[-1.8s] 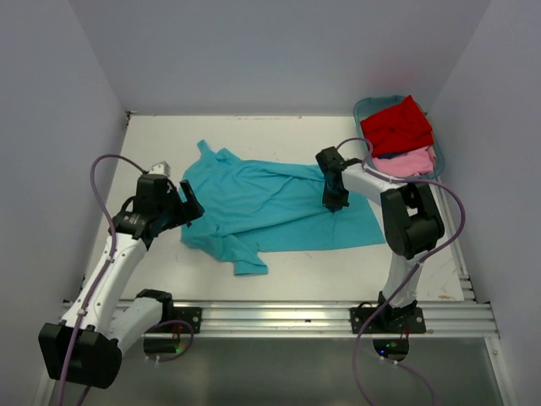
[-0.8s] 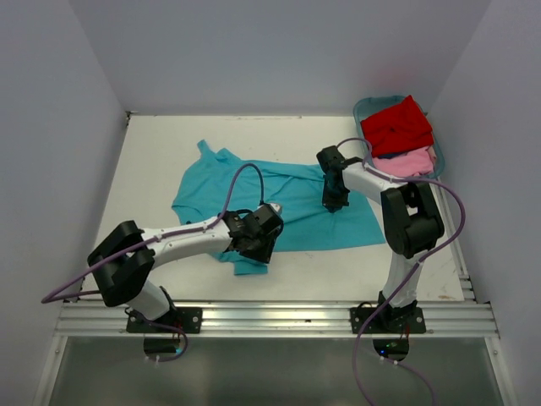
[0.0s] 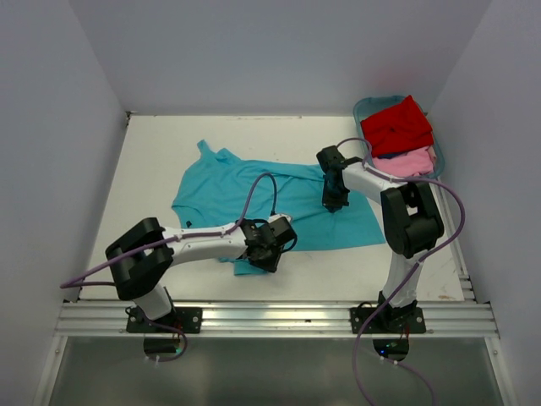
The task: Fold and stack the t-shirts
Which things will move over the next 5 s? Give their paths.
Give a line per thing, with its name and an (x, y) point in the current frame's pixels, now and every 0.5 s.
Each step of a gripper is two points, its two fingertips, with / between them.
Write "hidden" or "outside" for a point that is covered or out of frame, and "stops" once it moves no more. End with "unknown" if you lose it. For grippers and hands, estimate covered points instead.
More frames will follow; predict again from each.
turquoise t-shirt: (271, 206) (271, 206) (271, 209) (270, 211) (269, 211) (267, 210) (264, 216) (264, 217) (264, 217) (264, 217) (255, 214)
robot's left gripper: (265, 266)/(273, 269) (263, 268)/(264, 269) (247, 261)/(247, 261) (227, 273)/(227, 273) (219, 267)/(219, 267) (200, 240)/(200, 240) (201, 265)/(219, 259) (204, 225)/(207, 224) (204, 201)/(204, 201) (197, 192)/(197, 192) (186, 174)/(186, 174)
robot's right gripper: (332, 210)/(332, 210) (332, 210)/(332, 210) (332, 210)/(332, 210) (329, 209)/(346, 211) (348, 224)/(372, 230) (353, 234)/(376, 243) (347, 206)/(373, 215) (350, 204)/(352, 204) (343, 205)/(343, 205) (341, 205)/(341, 205) (338, 204)/(338, 204)

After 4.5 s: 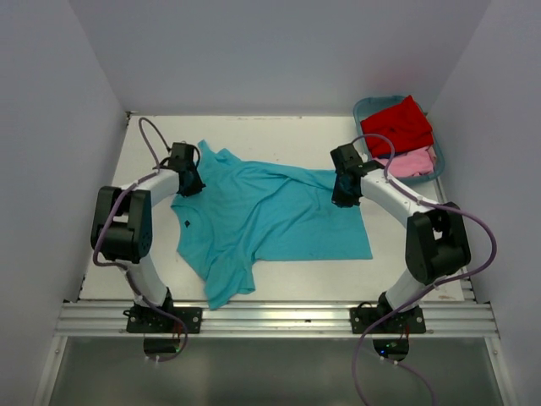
turquoise t-shirt: (264, 217) (255, 213) (246, 209) (245, 209) (245, 209) (245, 209) (248, 208) stops
robot's left gripper: (198, 191)/(198, 191) (185, 171)/(185, 171) (180, 166)/(183, 165) (189, 158)/(197, 155) (220, 194)/(223, 193) (232, 207)/(234, 207) (238, 208)/(240, 208) (237, 209)/(238, 209) (230, 197)/(233, 197) (216, 152)/(216, 152) (212, 147)/(212, 147)
robot's right gripper: (340, 205)/(340, 205) (337, 203)/(337, 203) (320, 182)/(326, 182) (320, 189)/(329, 191) (323, 188)/(330, 189) (326, 186)/(326, 186) (326, 154)/(326, 154) (323, 157)/(341, 160) (327, 150)/(346, 155) (329, 181)/(329, 181) (327, 185)/(327, 185)

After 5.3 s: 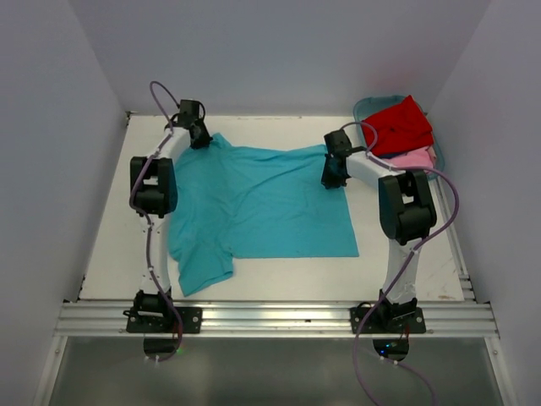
turquoise t-shirt: (250, 207) (246, 200) (245, 198) (247, 197) (249, 195) (256, 188) stops
robot's left gripper: (208, 145)/(208, 145) (206, 137)/(206, 137) (196, 138)/(201, 135) (193, 138)/(195, 136) (196, 169)/(196, 169) (197, 149)/(197, 149) (188, 127)/(193, 125) (193, 230)/(204, 225) (191, 258)/(203, 251) (191, 268)/(204, 263) (190, 268)/(200, 264)
robot's right gripper: (328, 187)/(328, 187) (328, 188)/(328, 188) (320, 180)/(328, 182) (313, 158)/(322, 159) (320, 157)/(320, 157) (328, 148)/(328, 148) (323, 127)/(336, 133) (332, 171)/(356, 178) (334, 191)/(359, 197) (336, 197)/(361, 203) (335, 203)/(359, 208)

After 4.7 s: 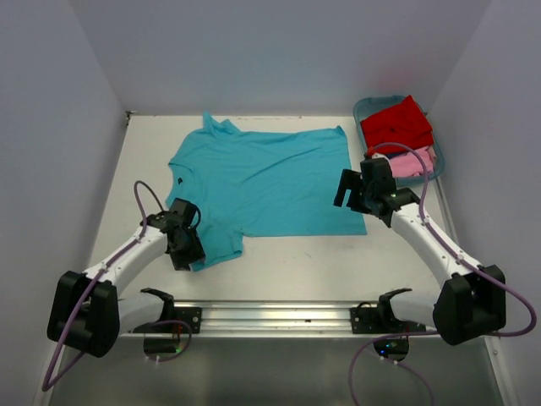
turquoise t-shirt: (259, 186) (259, 186) (260, 185) (261, 184) (261, 184) (261, 184) (261, 184) (262, 184) (264, 184) (264, 180) (263, 175)
robot's left gripper: (190, 268)/(203, 262) (197, 266)/(197, 266) (198, 249)/(198, 249) (195, 241)/(195, 241) (196, 237)/(196, 237) (197, 237)/(197, 237) (197, 238)/(197, 238) (196, 238)/(196, 238) (184, 229)/(184, 229) (186, 216)/(186, 216) (178, 193)/(178, 193)
robot's right gripper: (336, 200)/(361, 206) (337, 204)/(359, 209) (350, 211)/(372, 218) (356, 221)/(372, 229) (358, 234)/(373, 242) (358, 230)/(371, 238) (361, 227)/(370, 233) (366, 233)/(366, 233) (368, 226)/(368, 226) (361, 214)/(361, 214) (358, 197)/(358, 197)

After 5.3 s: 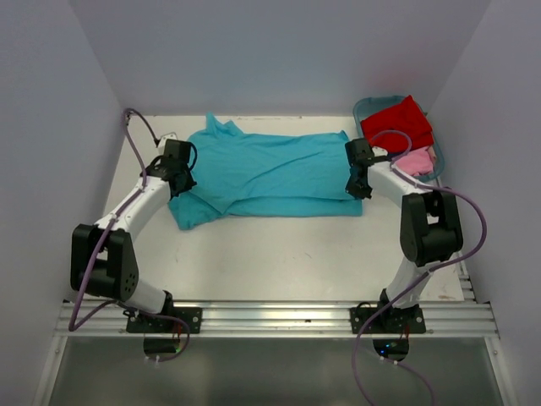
robot's left gripper: (183, 185)/(183, 185) (186, 180)/(186, 180) (186, 182)/(186, 182) (175, 180)/(201, 171) (200, 196)/(202, 195) (210, 202)/(210, 202) (203, 196)/(204, 196) (219, 194)/(224, 191) (217, 207)/(222, 203) (216, 205)/(221, 201) (219, 202)/(220, 201)
robot's right gripper: (358, 196)/(358, 196) (358, 189)/(358, 189) (356, 190)/(356, 190) (340, 183)/(363, 191) (350, 178)/(350, 178) (305, 180)/(305, 180) (251, 182)/(257, 181) (261, 203)/(268, 201) (277, 200)/(284, 198) (280, 200)/(287, 198) (286, 200)/(292, 199)

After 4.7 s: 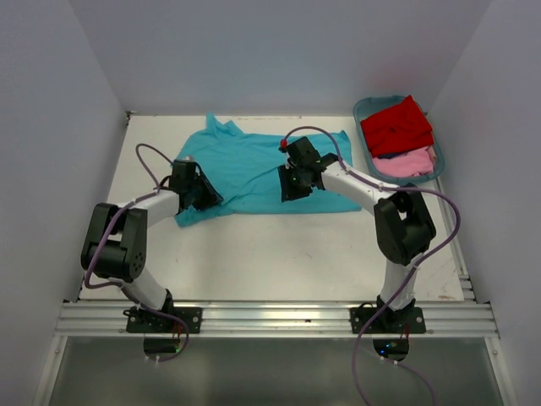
turquoise t-shirt: (262, 171) (262, 171) (262, 171) (262, 171) (262, 171) (262, 171) (262, 171) (262, 171) (262, 173) (269, 179) (276, 182)
robot's left gripper: (217, 202)/(222, 198) (220, 200)/(220, 199) (225, 176)/(225, 176) (227, 177)/(234, 173) (211, 181)/(222, 176) (205, 212)/(207, 211) (197, 215)/(199, 214) (190, 219)/(191, 219) (182, 222)/(182, 222) (175, 228)/(175, 228) (195, 205)/(195, 205)
robot's right gripper: (283, 200)/(289, 198) (289, 200)/(293, 199) (291, 198)/(295, 198) (293, 199)/(298, 198) (306, 197)/(306, 197) (344, 199)/(344, 199) (349, 206)/(349, 206) (349, 206)/(349, 206) (355, 205)/(355, 205) (362, 212)/(362, 212) (362, 218)/(362, 218)

